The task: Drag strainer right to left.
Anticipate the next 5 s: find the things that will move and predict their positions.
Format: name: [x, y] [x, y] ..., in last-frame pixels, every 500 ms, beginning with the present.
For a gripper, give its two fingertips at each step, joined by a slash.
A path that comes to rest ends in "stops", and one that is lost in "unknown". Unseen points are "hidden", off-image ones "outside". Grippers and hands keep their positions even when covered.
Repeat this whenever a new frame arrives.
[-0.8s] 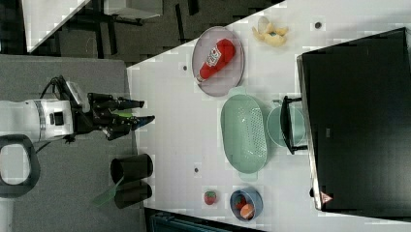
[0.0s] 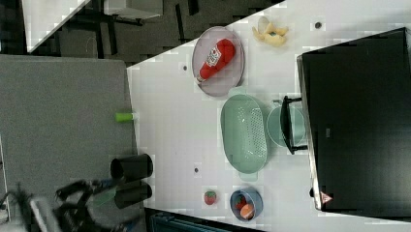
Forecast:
green oval strainer: [244, 134] [244, 134] [244, 134] [244, 134] [243, 134] [238, 133] [228, 136] [215, 142] [205, 143] [195, 141] [185, 139]
black robot gripper: [121, 182]/[141, 218] [193, 159]/[205, 189] [232, 144]/[239, 171] [244, 135]/[249, 161] [249, 128]/[253, 153] [240, 125]/[244, 150] [227, 128]/[231, 152] [211, 135]/[215, 158] [202, 133]/[205, 156] [192, 131]/[194, 153] [180, 130]/[183, 151]

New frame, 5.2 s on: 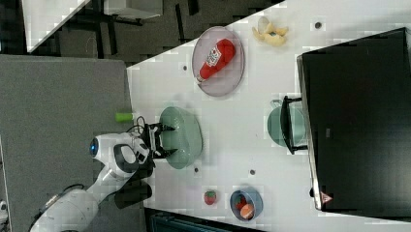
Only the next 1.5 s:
green oval strainer: [180, 138] [172, 146] stops
black robot gripper: [175, 129]/[178, 150] [173, 139]/[175, 160] [169, 142]/[170, 164] [134, 142]/[138, 165]

